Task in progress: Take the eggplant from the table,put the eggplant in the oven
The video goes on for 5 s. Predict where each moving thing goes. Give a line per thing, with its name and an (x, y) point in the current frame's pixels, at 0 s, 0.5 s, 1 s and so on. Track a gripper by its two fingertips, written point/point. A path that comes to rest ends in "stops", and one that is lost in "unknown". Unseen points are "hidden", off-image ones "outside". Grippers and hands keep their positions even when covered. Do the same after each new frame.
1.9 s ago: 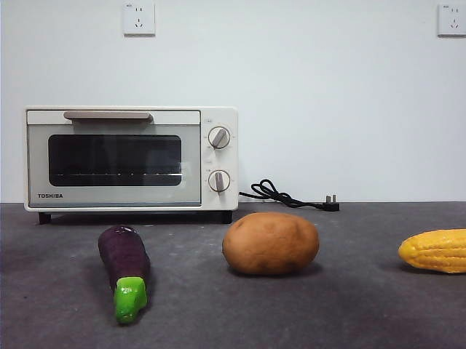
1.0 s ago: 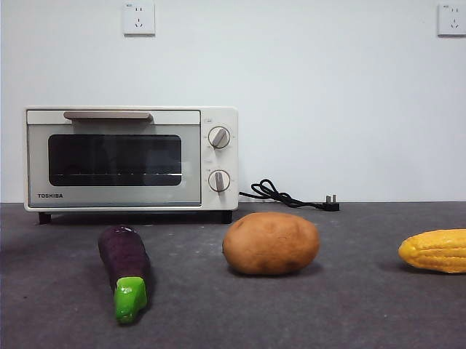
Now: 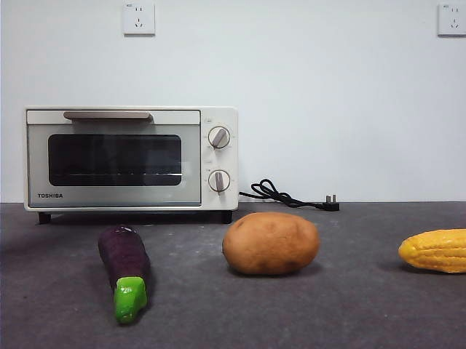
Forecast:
oven door with glass window: (114, 158) (114, 158) (114, 158) (114, 158) (114, 158) (114, 158) (114, 158) (114, 158) (112, 158) (107, 161) (100, 176)
left gripper: outside outside outside outside (58, 12)/(61, 10) (63, 71)/(66, 69) (87, 100)/(90, 98) (97, 110)/(99, 108) (113, 112)/(116, 110) (130, 126)/(133, 123) (142, 160)/(147, 157)

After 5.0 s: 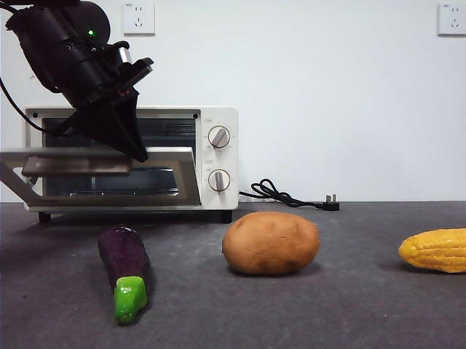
purple eggplant with green stem: (125, 270) (125, 270) (125, 270) (125, 270) (125, 270) (125, 270) (118, 271) (95, 260) (68, 177) (142, 131) (129, 142)
oven door with glass window: (100, 177) (95, 213) stops
right gripper: outside outside outside (107, 54)/(193, 119) (54, 171)/(163, 205) (60, 242)/(175, 250) (76, 280)/(168, 278) (88, 282)/(124, 272) (59, 192)/(95, 189) (132, 136)/(151, 149) (115, 144)/(130, 158)

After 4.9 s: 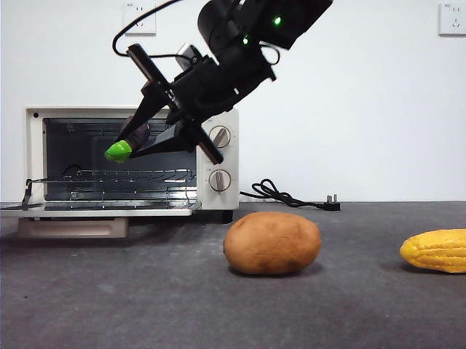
purple eggplant with green stem: (130, 140) (126, 153) (142, 147) (134, 144) (120, 157) (110, 167) stops
right gripper: (116, 142)/(131, 156) (113, 153)/(124, 166) (132, 147)/(139, 161) (119, 140)/(137, 157) (119, 138)/(143, 156) (125, 105)/(156, 124) (143, 20)/(176, 42) outside outside outside outside

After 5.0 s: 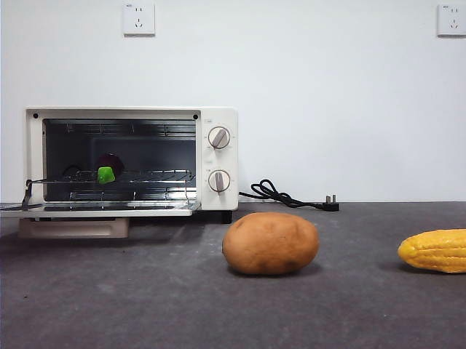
purple eggplant with green stem: (110, 167) (110, 167) (110, 167) (110, 167) (110, 167) (110, 167) (114, 162) (120, 159) (125, 158) (127, 162) (127, 162)
oven door with glass window: (95, 213) (95, 213) (95, 213) (95, 213) (95, 213) (95, 213) (98, 195) (104, 174) (110, 159) (114, 159) (114, 159)
left gripper: outside outside outside outside outside outside outside outside (30, 151)/(32, 147) (30, 111)/(33, 108) outside

